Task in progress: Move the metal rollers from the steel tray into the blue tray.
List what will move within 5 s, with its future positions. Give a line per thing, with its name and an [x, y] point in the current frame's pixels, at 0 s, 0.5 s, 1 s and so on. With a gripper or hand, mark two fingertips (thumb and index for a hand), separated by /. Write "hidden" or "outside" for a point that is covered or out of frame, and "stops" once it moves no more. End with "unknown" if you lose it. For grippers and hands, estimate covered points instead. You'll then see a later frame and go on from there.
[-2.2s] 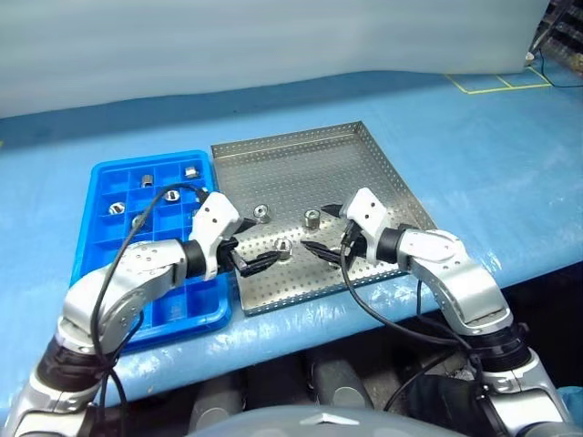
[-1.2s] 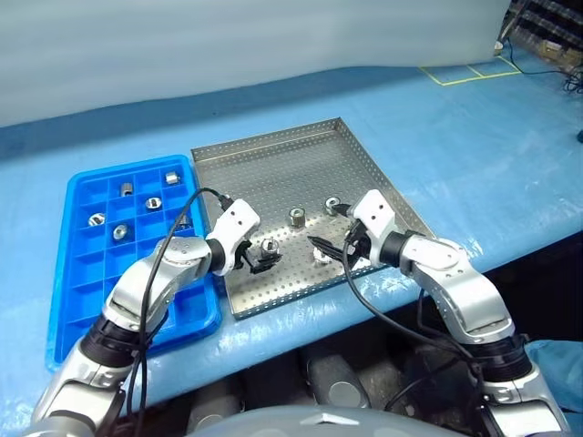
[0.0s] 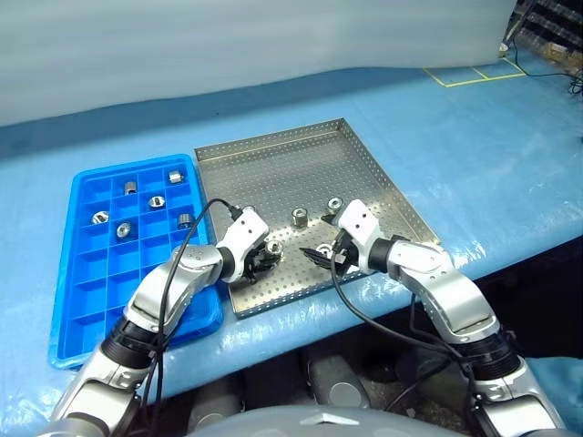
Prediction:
metal roller: [274, 249] [230, 243] [175, 236] [119, 229] [128, 241] hidden [100, 261] [94, 265] [92, 266] hidden hidden
metal roller: [251, 213] [258, 213] [268, 212] [278, 211] [276, 211] [265, 212] [253, 213] [250, 215] [234, 216] [191, 223] [152, 254]
metal roller: [300, 218] hidden hidden hidden hidden [314, 217] [304, 216] [298, 216] [299, 216] [307, 217] [321, 219]
metal roller: [335, 206] [344, 208] [354, 211] [364, 214] [363, 212] [353, 208] [340, 205] [335, 204] [336, 204] [345, 207] [360, 211]
left gripper: [266, 241]/[281, 257] [222, 237]/[238, 248] [166, 231]/[186, 238] [111, 225]/[133, 228] [133, 213]/[164, 209] [238, 194]/[262, 205] [243, 204]/[262, 217] [244, 209]/[262, 220] [227, 209]/[247, 218] [185, 218]/[209, 224] [143, 249]/[171, 252]
right gripper: [321, 218]/[299, 249] [309, 221]/[289, 253] [295, 225]/[278, 258] [281, 229]/[267, 264] [286, 226]/[270, 261] [298, 222]/[280, 255] [300, 224]/[282, 255] [299, 223]/[280, 254] [289, 225]/[271, 257] [272, 227]/[257, 262] [261, 230]/[249, 268]
hand on the left: outside outside outside outside outside outside [528, 220]/[533, 223] [500, 231]/[507, 233] [500, 233]/[508, 233] [509, 257]/[518, 259] [526, 300]/[536, 310]
hand on the right: outside outside outside outside outside outside [558, 391]/[539, 401] outside [570, 349]/[576, 355] outside outside

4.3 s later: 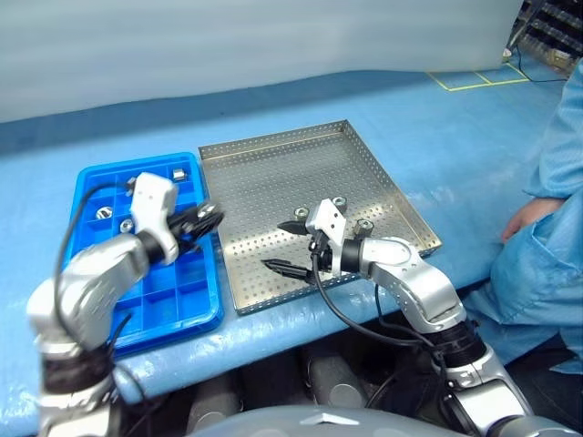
metal roller: hidden hidden hidden [137, 237] [121, 249] [92, 270] [73, 287] [71, 288] [71, 289] [73, 286] hidden
metal roller: [207, 211] [168, 242] [128, 272] [111, 292] [104, 305] [85, 331] [72, 351] [73, 357] [74, 356] [75, 354] hidden
metal roller: [302, 216] [316, 218] [330, 221] [335, 222] [322, 219] [299, 216] [284, 209] [282, 201] hidden hidden hidden
metal roller: hidden hidden hidden hidden hidden [324, 252] [309, 249] [308, 249] [308, 249] [309, 249] hidden
metal roller: [339, 205] [354, 209] [369, 213] [375, 215] [362, 210] [335, 204] [317, 200] stops
left gripper: [202, 206]/[224, 213] [160, 237]/[186, 241] [118, 268]/[148, 268] [119, 269]/[149, 272] [224, 224]/[250, 236] [284, 204]/[306, 218] [280, 206]/[303, 218] [273, 207]/[295, 220] [260, 205]/[281, 217] [253, 204]/[275, 216] [239, 202]/[261, 214]
right gripper: [277, 226]/[261, 260] [266, 229]/[252, 266] [255, 231]/[244, 271] [257, 230]/[246, 270] [305, 219]/[286, 256] [335, 214]/[313, 251] [335, 214]/[311, 250] [334, 212]/[309, 248] [332, 212]/[307, 247] [329, 209]/[304, 244] [312, 213]/[288, 249]
hand on the left: [502, 240]/[511, 239] [519, 283]/[529, 290] [536, 325]/[547, 341] [534, 339]/[540, 365] [497, 282]/[495, 295] [392, 199]/[386, 201] [292, 194]/[280, 184] [285, 205]/[274, 192] [246, 187]/[233, 179] [277, 160]/[268, 160] [380, 187]/[379, 191]
hand on the right: outside outside outside outside outside [558, 384]/[568, 402] [544, 357]/[554, 371] [539, 353]/[551, 367] [538, 355]/[550, 368] [530, 357]/[542, 372] [525, 361]/[533, 376]

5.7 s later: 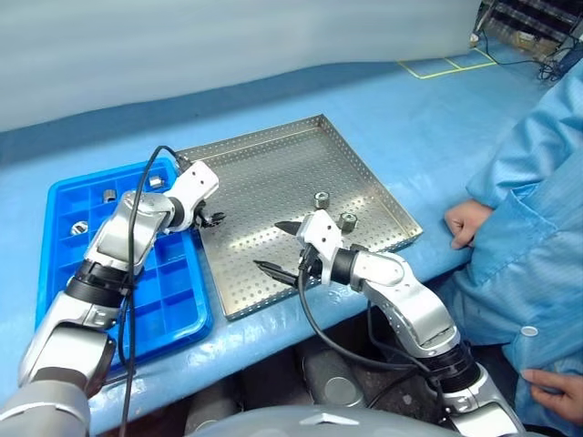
metal roller: hidden hidden hidden hidden hidden hidden [67, 290] [67, 291] [67, 291] hidden [125, 244]
metal roller: hidden hidden hidden hidden hidden hidden [70, 357] [70, 358] [69, 359] hidden [116, 303]
metal roller: hidden hidden hidden hidden hidden hidden [233, 176] [237, 177] [239, 187] [209, 217] [164, 249]
metal roller: hidden hidden hidden hidden hidden hidden [307, 247] [306, 247] [305, 249] hidden [348, 258]
metal roller: [322, 200] [320, 200] [319, 199] [319, 198] [317, 198] [316, 197] [315, 197] [314, 197] hidden [336, 203] [364, 212]
left gripper: [206, 202]/[226, 215] [200, 186]/[219, 199] [199, 171]/[218, 186] [224, 153]/[244, 164] [236, 134]/[252, 139] [247, 114]/[261, 115] [255, 102]/[268, 99] [259, 105]/[273, 103] [220, 117]/[232, 116] [113, 161]/[138, 159] [40, 221]/[89, 220]
right gripper: [274, 224]/[253, 261] [273, 222]/[251, 258] [272, 220]/[249, 255] [269, 216]/[246, 248] [259, 200]/[240, 219] [249, 183]/[233, 190] [244, 174]/[233, 175] [247, 178]/[238, 181] [248, 187]/[237, 191] [217, 211]/[207, 221] [172, 241]/[168, 255]
hand on the left: [454, 246]/[461, 236] [451, 245]/[458, 235] [450, 244]/[457, 235] [451, 242]/[457, 233] [456, 236]/[458, 228] [461, 230]/[459, 223] [456, 228]/[456, 221] [445, 229]/[451, 222] [449, 232]/[455, 224] [470, 249]/[478, 241] [500, 277]/[508, 269]

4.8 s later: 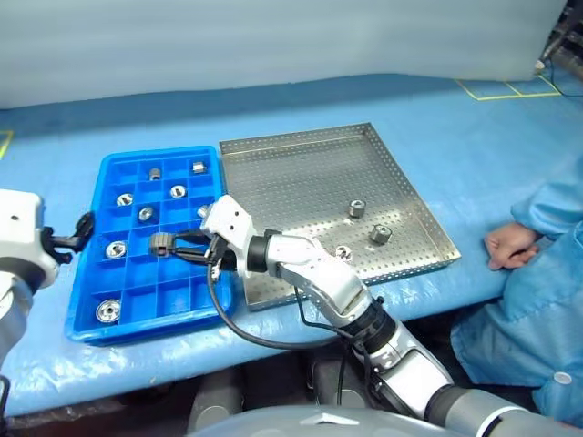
metal roller: [116, 249] [139, 235] [141, 234] [146, 232] [150, 229] [137, 238] [102, 260] [87, 273] [82, 277] [85, 274] [88, 272]
metal roller: [108, 311] [128, 291] [129, 290] [133, 288] [136, 286] [124, 298] [96, 324] [84, 339] [80, 344] [83, 341] [85, 338]
metal roller: [162, 244] [166, 258] [174, 245] [176, 241] [172, 251] [174, 252] hidden [119, 297] [116, 299] [118, 296] [121, 294]
metal roller: [343, 255] [357, 262] [357, 262] [361, 265] [363, 267] hidden [333, 256] [322, 253] [317, 251] [316, 249] [315, 247]
metal roller: [357, 208] [375, 218] [375, 218] [381, 220] [386, 224] [392, 226] hidden [331, 204] [326, 203] [329, 203] [332, 204]
left gripper: [46, 214]/[91, 213] [32, 232]/[87, 230] [36, 233]/[92, 232] [38, 239]/[93, 237] [82, 214]/[131, 218] [204, 184]/[238, 204] [289, 207]/[313, 239] [305, 228]/[326, 261] [305, 235]/[326, 264] [298, 228]/[317, 252] [292, 221]/[309, 240]
right gripper: [171, 235]/[168, 250] [173, 249]/[169, 261] [181, 238]/[178, 249] [183, 234]/[179, 246] [198, 219]/[191, 241] [262, 201]/[252, 226] [338, 217]/[322, 238] [352, 224]/[335, 246] [349, 219]/[335, 239] [338, 219]/[325, 239] [327, 219]/[314, 239]
hand on the left: [493, 268]/[501, 260] [511, 290]/[519, 282] [512, 292]/[520, 283] [516, 297]/[526, 290] [524, 305]/[533, 298] [515, 295]/[524, 288] [484, 263]/[492, 255] [466, 248]/[472, 240] [460, 245]/[467, 237] [464, 247]/[470, 239] [467, 249]/[473, 240]

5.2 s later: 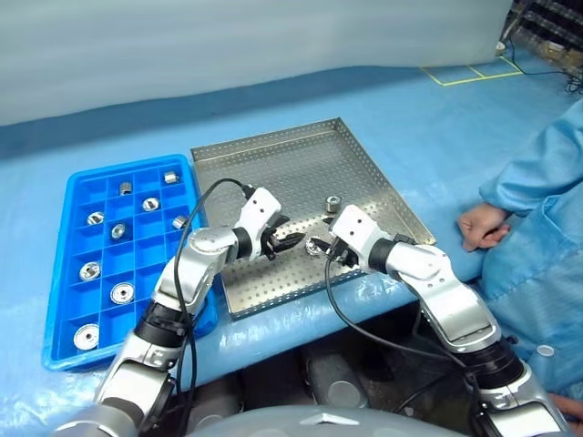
metal roller: [89, 271] [86, 275] [80, 280] [77, 283] hidden hidden hidden [117, 249] [103, 261] [88, 272] [90, 271]
metal roller: [87, 337] [83, 341] [79, 347] [77, 350] hidden hidden hidden hidden hidden [85, 338] [88, 336]
metal roller: [122, 293] [119, 296] [114, 301] [111, 303] hidden hidden hidden [149, 272] hidden [120, 294] [123, 292]
metal roller: [314, 246] [314, 245] [308, 244] [278, 244] [211, 245] [174, 237] [181, 230] [183, 237] hidden [148, 249] hidden
metal roller: [333, 204] [329, 203] [323, 202] [328, 203] [345, 207] [358, 210] [362, 212] [358, 210] [344, 207] [330, 204] [329, 205]
left gripper: [290, 218]/[306, 235] [304, 234]/[320, 250] [302, 236]/[321, 252] [272, 236]/[291, 249] [202, 237]/[225, 248] [165, 231]/[189, 238] [171, 221]/[198, 224] [200, 212]/[234, 222] [259, 204]/[287, 231] [271, 217]/[300, 246] [261, 220]/[290, 246]
right gripper: [322, 219]/[310, 239] [334, 206]/[321, 225] [341, 210]/[327, 229] [323, 221]/[312, 240] [284, 234]/[276, 256] [262, 240]/[255, 263] [269, 235]/[260, 257] [298, 225]/[287, 245] [337, 212]/[321, 225] [338, 200]/[320, 208] [334, 196]/[319, 206]
hand on the left: [468, 249]/[475, 241] [464, 245]/[470, 238] [456, 241]/[463, 233] [461, 245]/[468, 237] [481, 260]/[489, 252] [496, 271]/[504, 264] [499, 273]/[507, 266] [392, 218]/[394, 211] [201, 183]/[191, 180] [195, 237]/[179, 235] [316, 194]/[302, 193]
hand on the right: [549, 397]/[568, 424] [559, 395]/[575, 419] [555, 386]/[569, 409] [550, 390]/[565, 410] [552, 412]/[566, 426] [554, 425]/[567, 435] outside outside outside [556, 381]/[565, 396] [530, 383]/[540, 399]

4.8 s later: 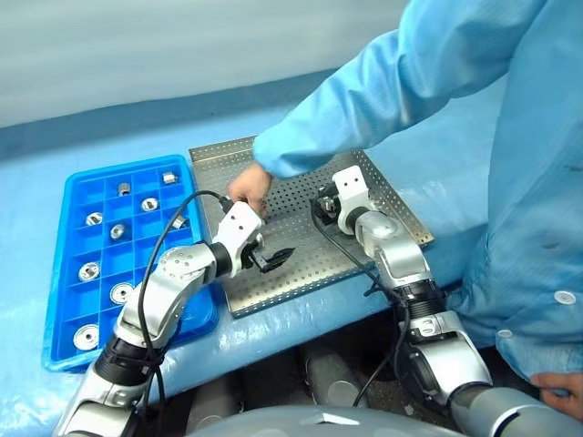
metal roller: [89, 271] [92, 269] hidden [122, 247] [126, 244] [116, 249] [118, 249] hidden [136, 239] stops
metal roller: [87, 337] [89, 334] [96, 327] [113, 309] [117, 305] hidden hidden [108, 313] hidden hidden hidden
metal roller: [122, 293] [125, 291] [132, 286] [150, 272] [154, 269] hidden hidden [145, 274] [162, 264] stops
metal roller: hidden [271, 250] [275, 251] [289, 251] [292, 249] hidden [288, 247] [277, 231] [200, 229] [211, 217] [212, 215]
metal roller: [330, 205] [329, 206] [230, 229] [175, 282] [182, 301] [171, 301] [178, 303] [175, 304] [187, 294] stops
left gripper: [264, 221]/[295, 249] [255, 218]/[283, 243] [134, 198]/[174, 205] [114, 206]/[154, 211] [125, 207]/[167, 212] [169, 217]/[209, 227] [162, 217]/[198, 226] [142, 219]/[179, 229] [123, 254]/[165, 259] [130, 254]/[171, 259] [134, 266]/[174, 271]
right gripper: [334, 196]/[318, 206] [334, 198]/[320, 208] [226, 219]/[211, 238] [175, 264]/[161, 288] [196, 251]/[179, 278] [284, 223]/[265, 245] [288, 236]/[267, 249] [278, 221]/[259, 235] [199, 219]/[181, 239] [212, 208]/[196, 225] [213, 206]/[197, 223]
hand on the left: [259, 217]/[239, 214] [403, 159]/[397, 161] [464, 198]/[490, 212] [488, 216]/[514, 233] [493, 219]/[516, 237] [485, 214]/[507, 232] [489, 215]/[510, 233] [488, 214]/[507, 232] [514, 230]/[532, 252] stops
hand on the right: [531, 379]/[541, 396] [527, 389]/[539, 403] [537, 415]/[553, 430] outside outside outside outside outside outside outside outside

